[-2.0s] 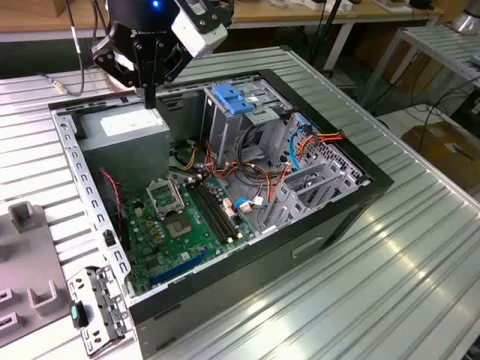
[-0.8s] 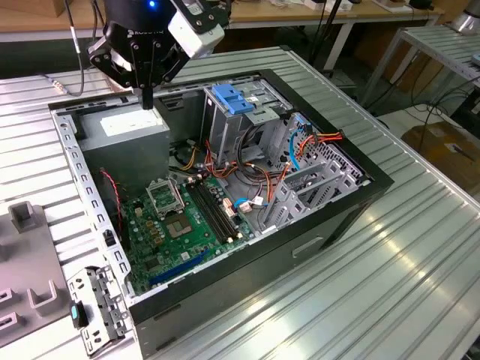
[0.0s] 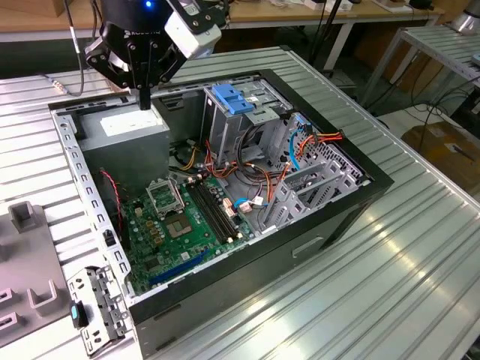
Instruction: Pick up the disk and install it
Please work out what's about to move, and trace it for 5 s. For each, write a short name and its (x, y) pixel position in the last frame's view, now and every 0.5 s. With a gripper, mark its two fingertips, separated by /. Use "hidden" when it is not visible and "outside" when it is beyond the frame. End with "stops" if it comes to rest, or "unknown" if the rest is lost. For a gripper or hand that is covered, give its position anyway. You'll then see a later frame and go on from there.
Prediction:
gripper: (147, 108)/(146, 108) (144, 109)/(144, 109) (142, 109)/(142, 109) (140, 110)/(140, 110) (136, 111)/(135, 111) (132, 111)/(131, 111) (128, 112)/(128, 112) (124, 113)/(123, 113) (121, 114)/(121, 114) (118, 115)/(117, 115) (116, 115)/(115, 115)

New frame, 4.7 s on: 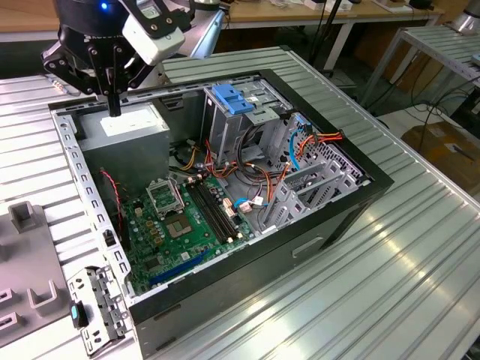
gripper: (117, 115)/(117, 115) (114, 116)/(114, 116) (112, 116)/(111, 116) (110, 117)/(109, 117) (108, 117)/(107, 117) (105, 118)/(105, 118) (102, 119)/(101, 119) (99, 119)/(98, 119) (97, 120)/(96, 120) (93, 121)/(92, 121) (89, 121)/(89, 122)

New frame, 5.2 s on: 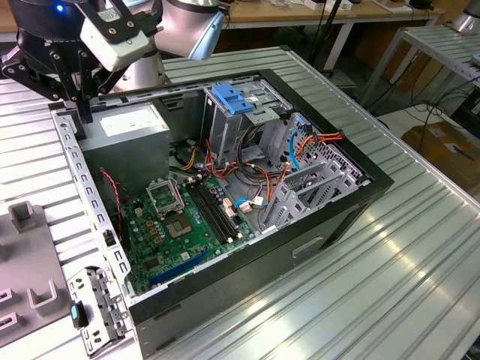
gripper: (88, 122)/(88, 122) (85, 123)/(84, 123) (81, 123)/(81, 124) (77, 125)/(76, 125) (73, 125)/(73, 125) (70, 126)/(70, 126) (66, 127)/(66, 127) (62, 128)/(62, 128) (58, 129)/(57, 129) (52, 130)/(52, 130) (47, 131)/(47, 131)

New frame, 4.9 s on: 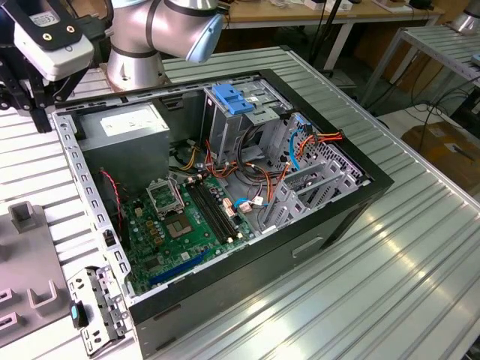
gripper: (48, 131)/(48, 131) (43, 133)/(42, 133) (34, 135)/(34, 135) (25, 137)/(24, 137) (21, 137)/(21, 137) (21, 137)/(20, 137) (21, 137)/(20, 137) (18, 136)/(18, 136) (13, 134)/(12, 134) (7, 133)/(7, 133) outside

